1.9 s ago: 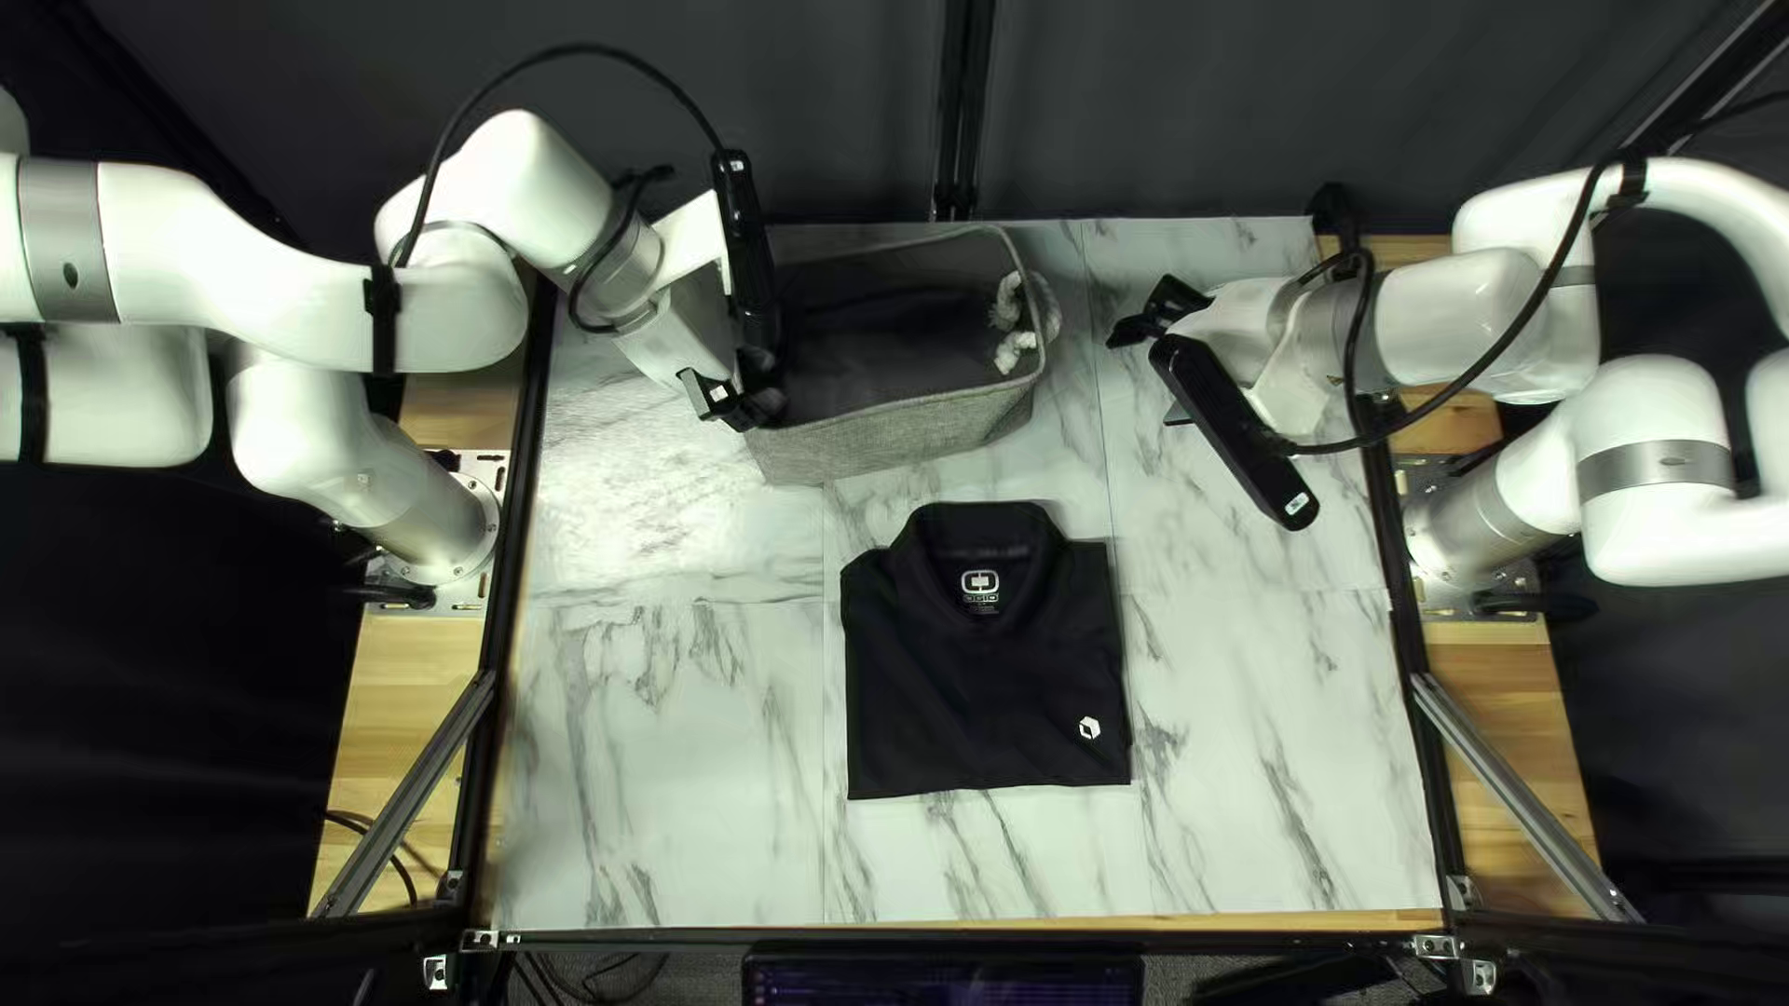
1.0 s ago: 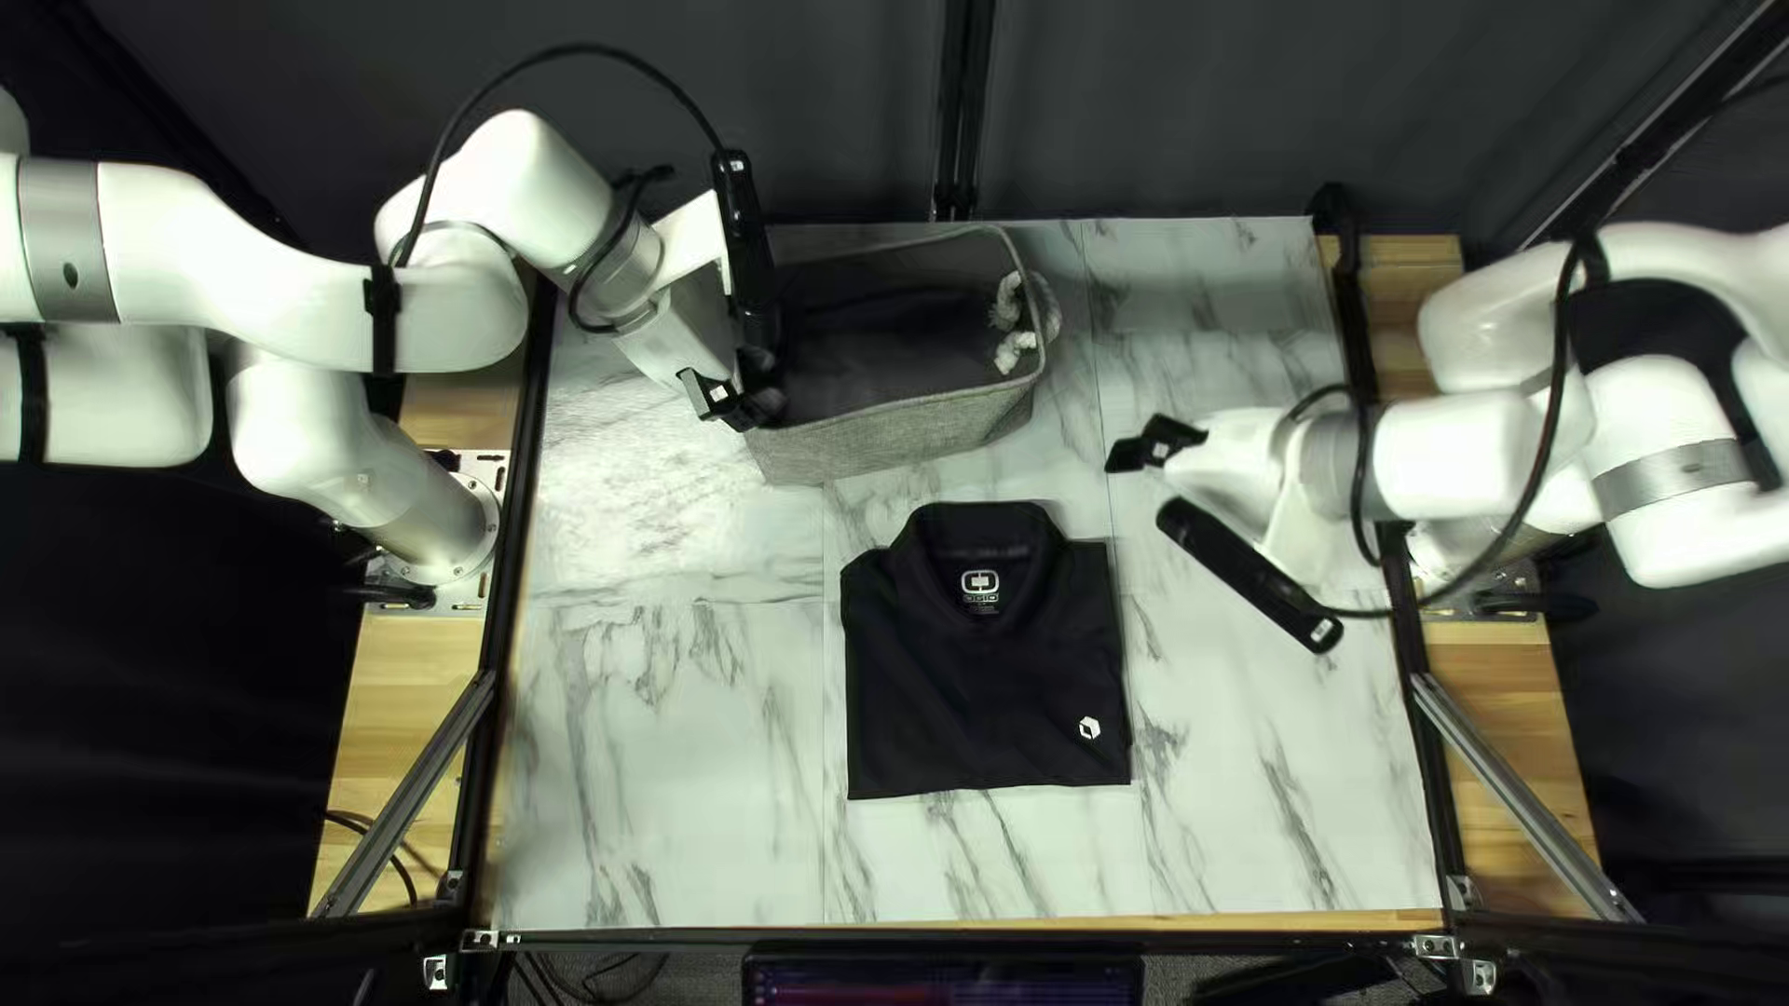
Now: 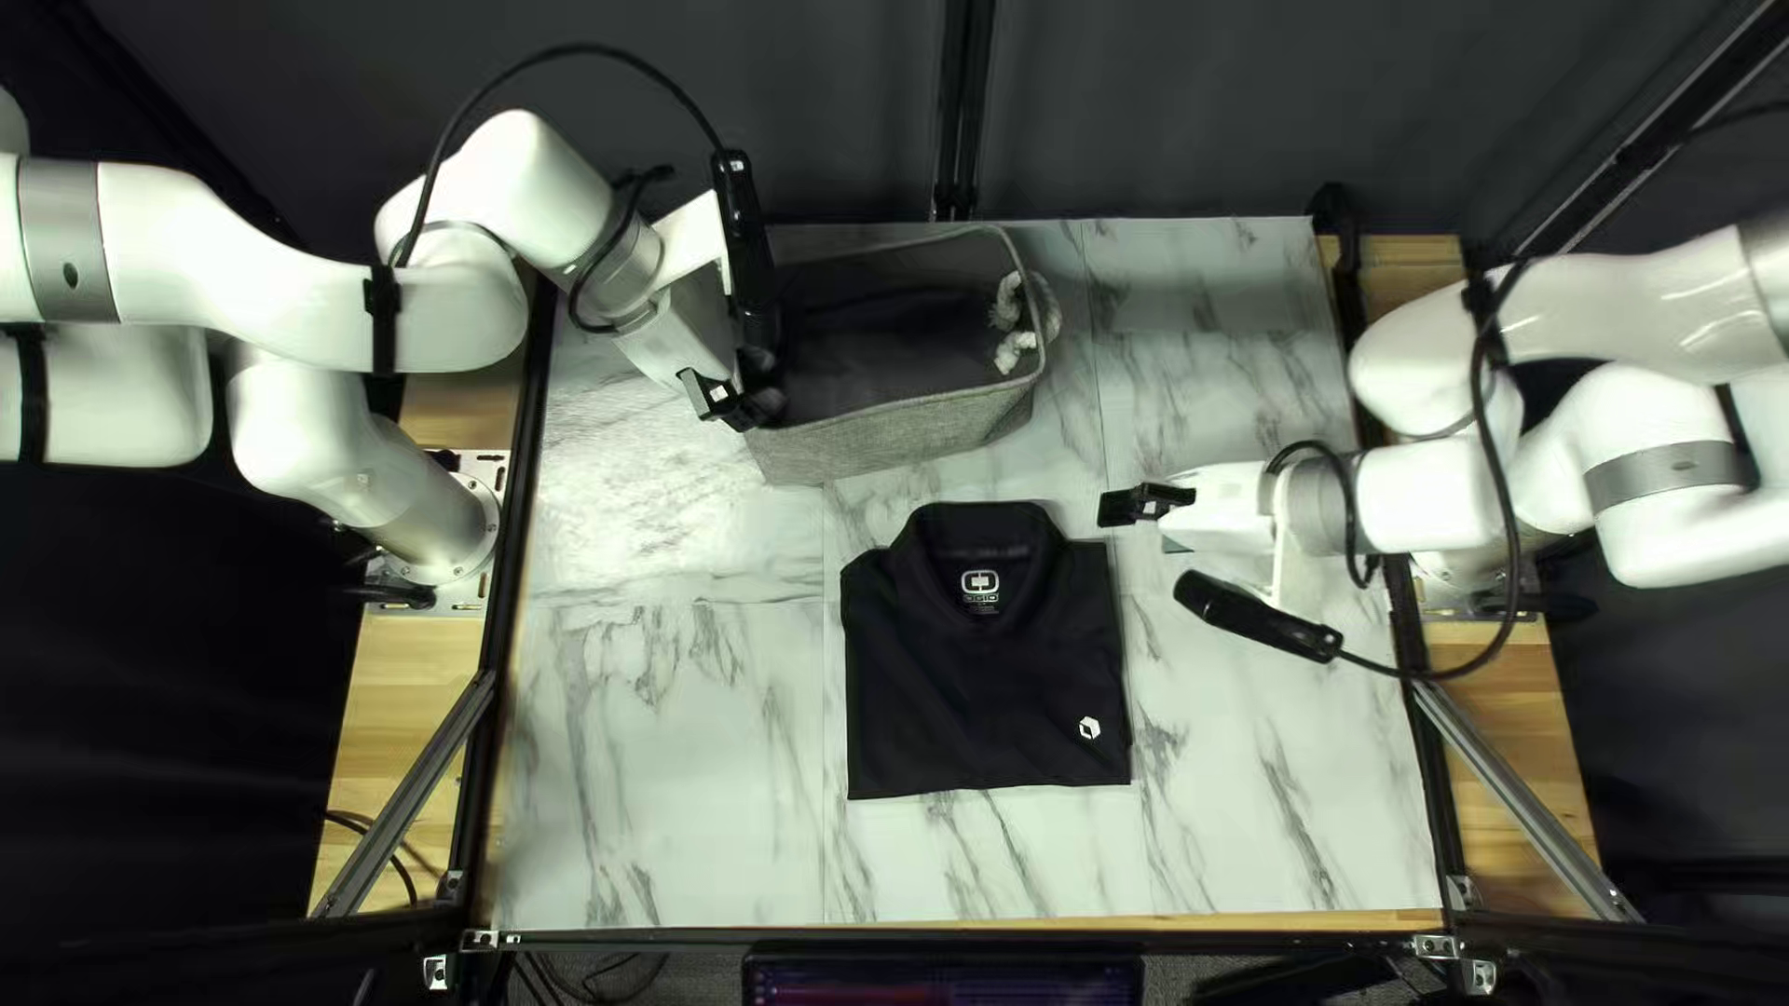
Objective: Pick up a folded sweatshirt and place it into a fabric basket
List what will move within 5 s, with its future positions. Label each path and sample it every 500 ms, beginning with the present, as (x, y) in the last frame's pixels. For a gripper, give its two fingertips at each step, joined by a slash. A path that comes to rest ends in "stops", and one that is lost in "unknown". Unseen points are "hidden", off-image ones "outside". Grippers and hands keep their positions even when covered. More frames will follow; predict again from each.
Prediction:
robot's right gripper: (1167, 533)/(1106, 509) (1163, 547)/(1100, 526) (1161, 543)/(1097, 522) (1144, 526)/(1078, 511) (1133, 533)/(1068, 527) (1122, 546)/(1064, 541) (1118, 549)/(1063, 544) (1112, 549)/(1059, 546) (1108, 554)/(1054, 550) (1107, 552)/(1053, 550) (1068, 553)/(1068, 553)

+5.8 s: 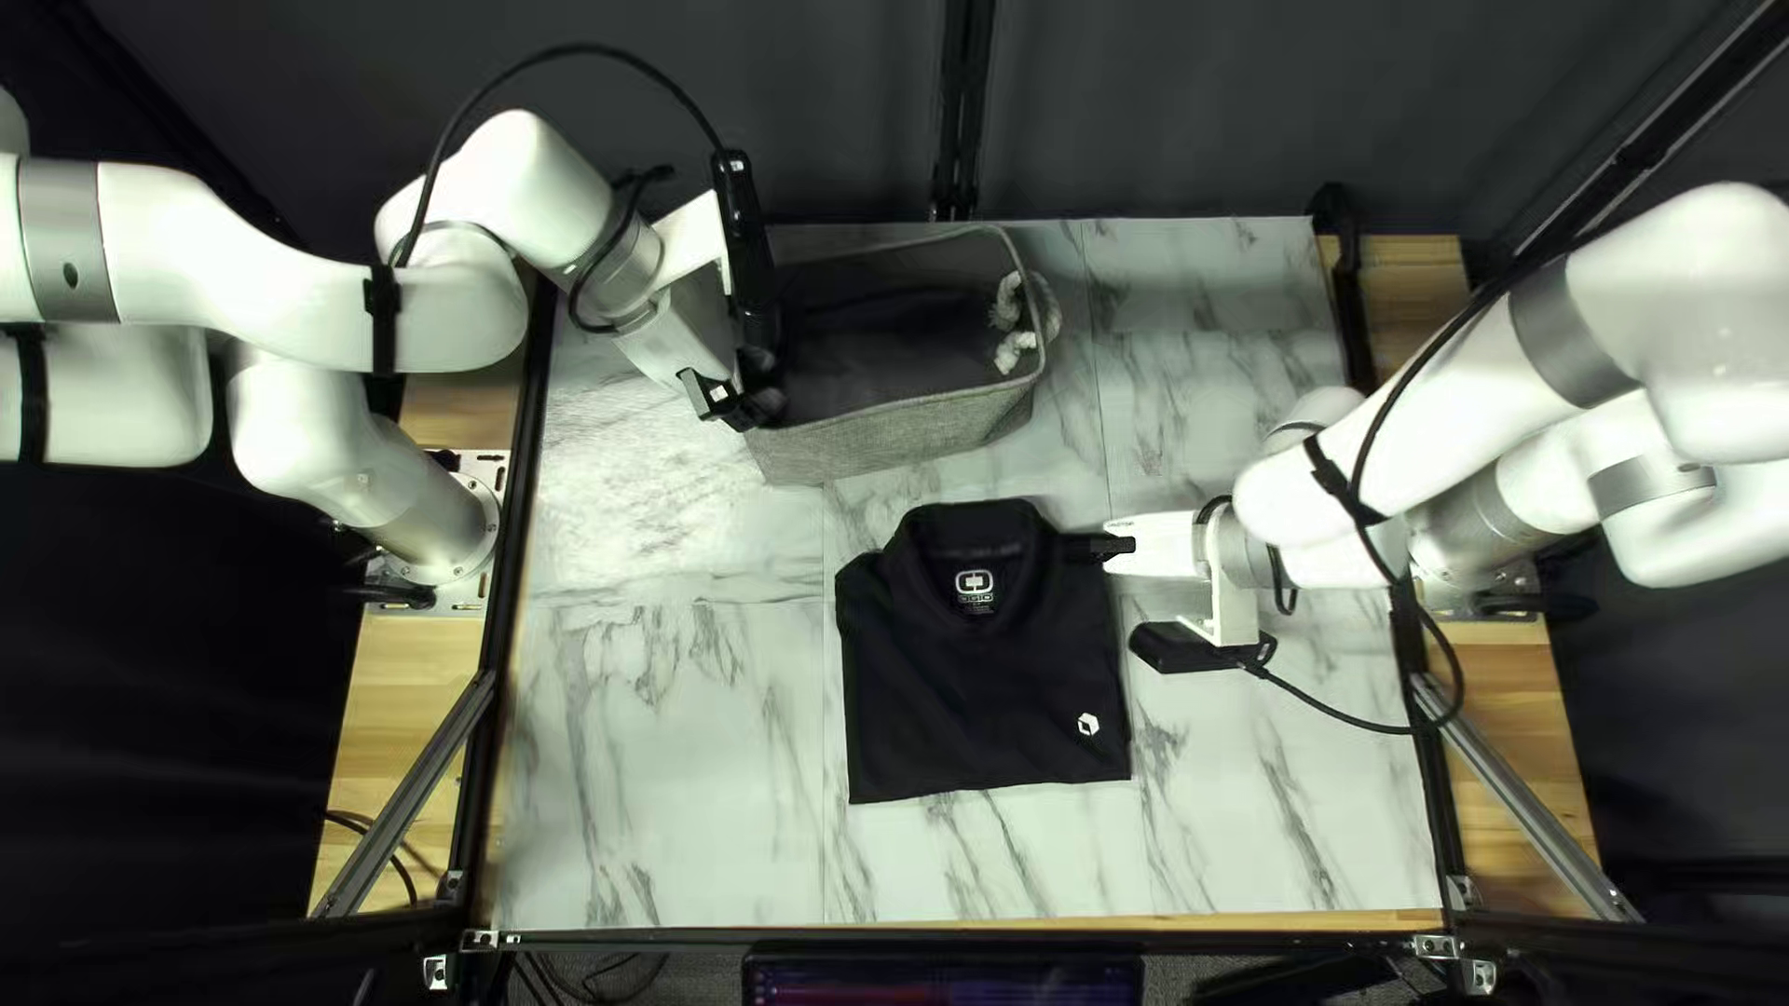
robot's left gripper: (732, 343)/(747, 418) (732, 343)/(747, 418) (760, 383)/(778, 464) (788, 468)/(811, 550) (789, 504)/(816, 582) (797, 503)/(823, 580) (818, 503)/(826, 578) (815, 522)/(826, 597) (815, 531)/(829, 607) (826, 538)/(843, 612) (827, 535)/(846, 607)

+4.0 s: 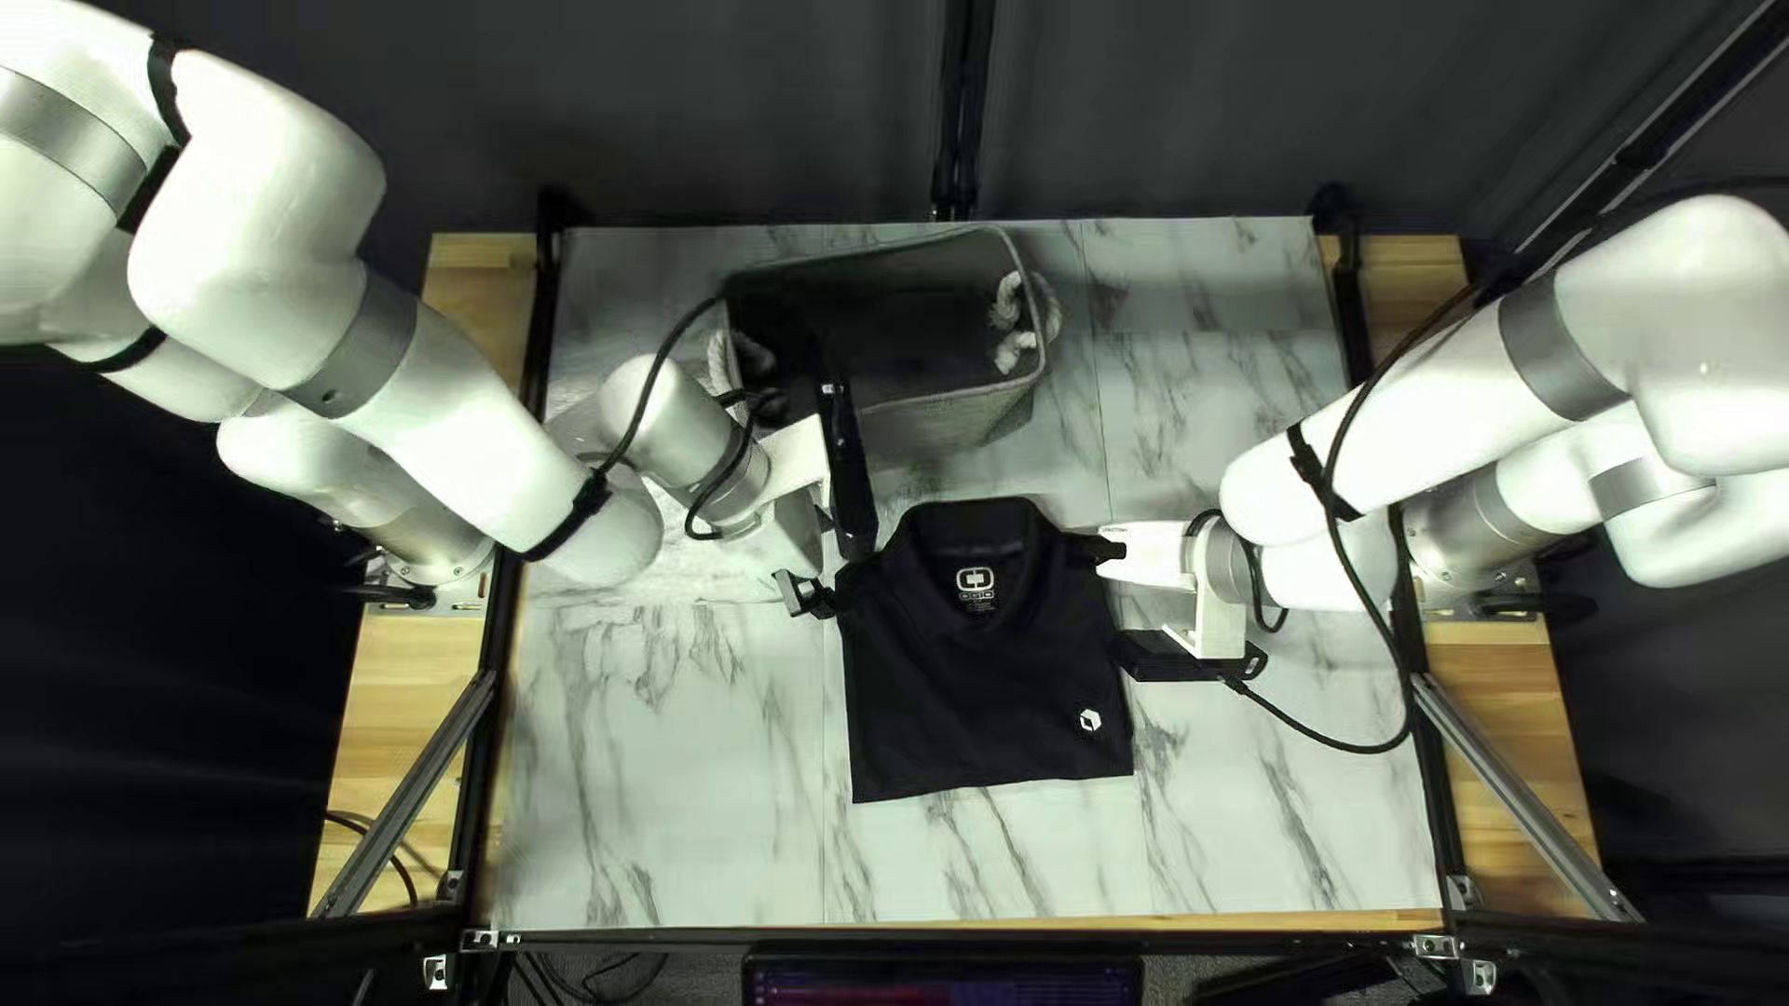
folded black collared shirt: (984, 657) (984, 657) (984, 657) (984, 657) (984, 657) (984, 657) (986, 657) (988, 644) (978, 602) (959, 530) (935, 433)
robot's left gripper: (814, 530)/(828, 606) (826, 539)/(843, 613) (827, 535)/(845, 607) (834, 538)/(854, 611) (837, 539)/(857, 611) (843, 548)/(860, 610) (855, 585)/(855, 585) (861, 589)/(861, 589) (855, 548)/(855, 548) (845, 503)/(845, 503) (813, 420)/(813, 421)
robot's right gripper: (1073, 550)/(1073, 550) (1072, 551)/(1072, 551) (1071, 552)/(1071, 552) (1072, 552)/(1072, 552) (1071, 552)/(1071, 552) (1071, 552)/(1071, 552) (1073, 550)/(1073, 550) (1077, 541)/(1077, 541) (1085, 506)/(1085, 506) (1054, 434)/(1054, 434) (1029, 347)/(1029, 347)

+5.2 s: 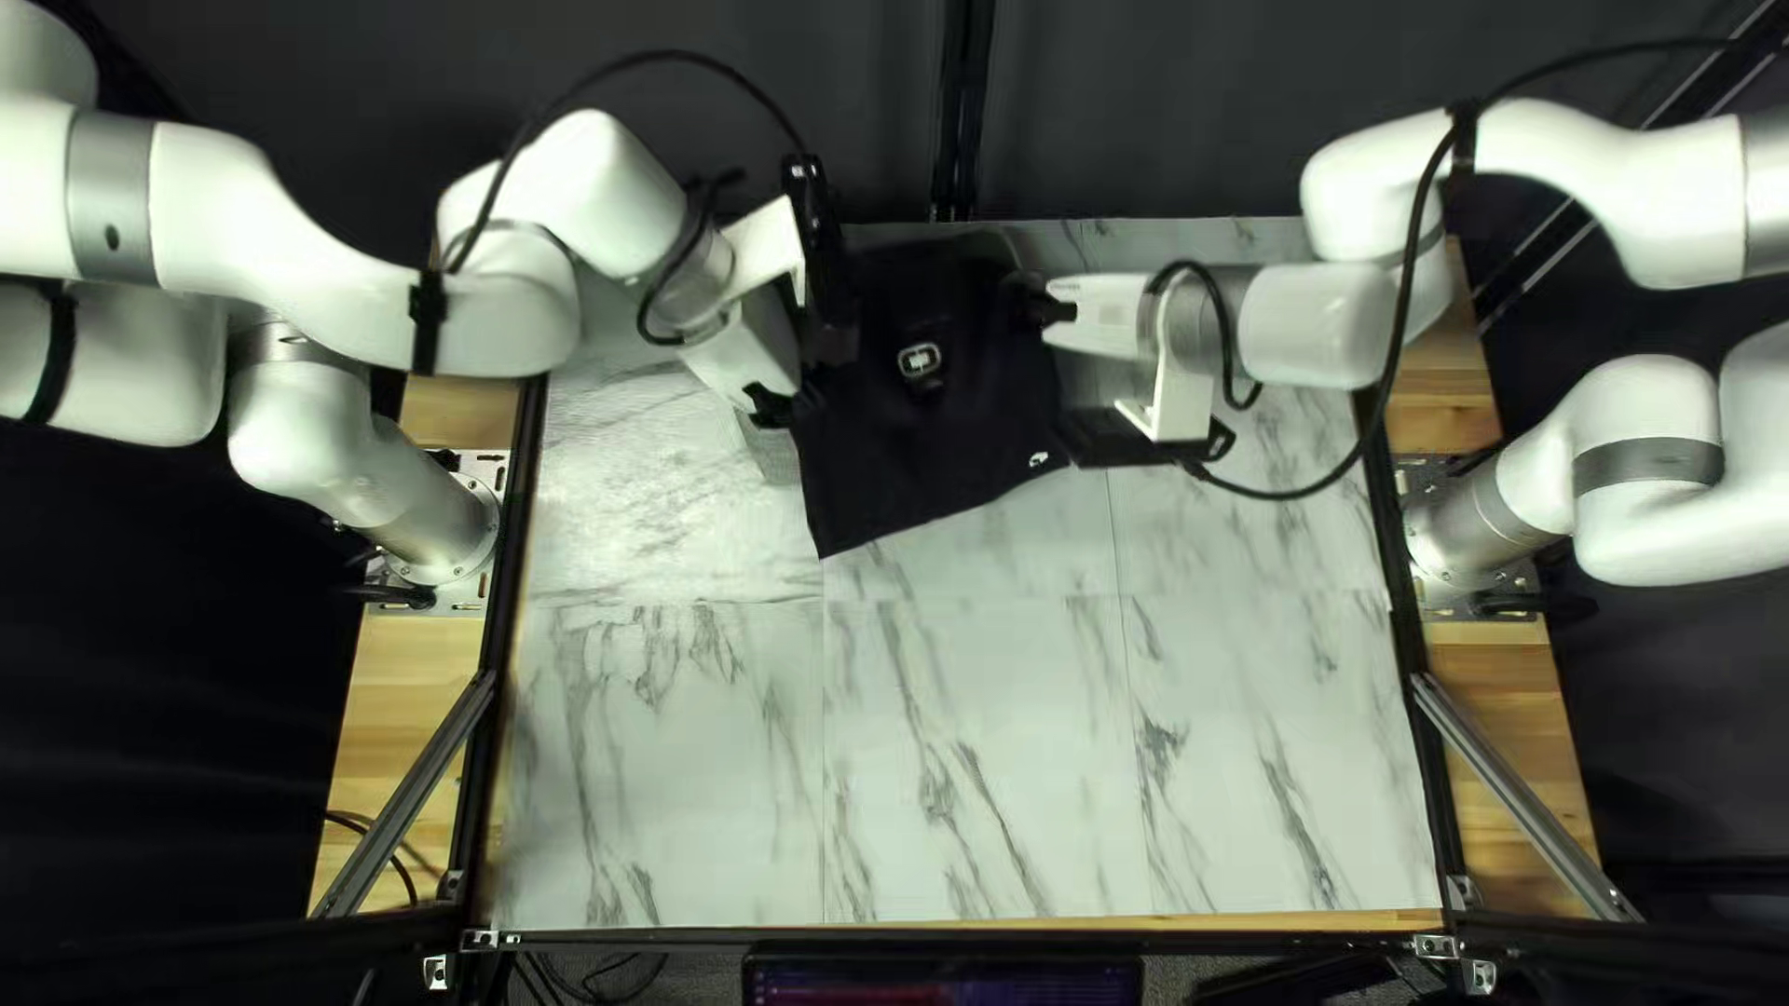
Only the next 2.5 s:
folded black collared shirt: (925, 394) (890, 331) (883, 299) (884, 283) (888, 302) (891, 320)
robot's left gripper: (806, 401)/(806, 402) (774, 309)/(774, 310) (751, 228)/(752, 228) (769, 265)/(770, 266) (774, 318)/(775, 320) (772, 353)/(773, 354)
robot's right gripper: (1022, 313)/(1022, 313) (1008, 230)/(1008, 230) (987, 145)/(987, 145) (996, 181)/(996, 181) (996, 233)/(996, 233) (996, 257)/(996, 257)

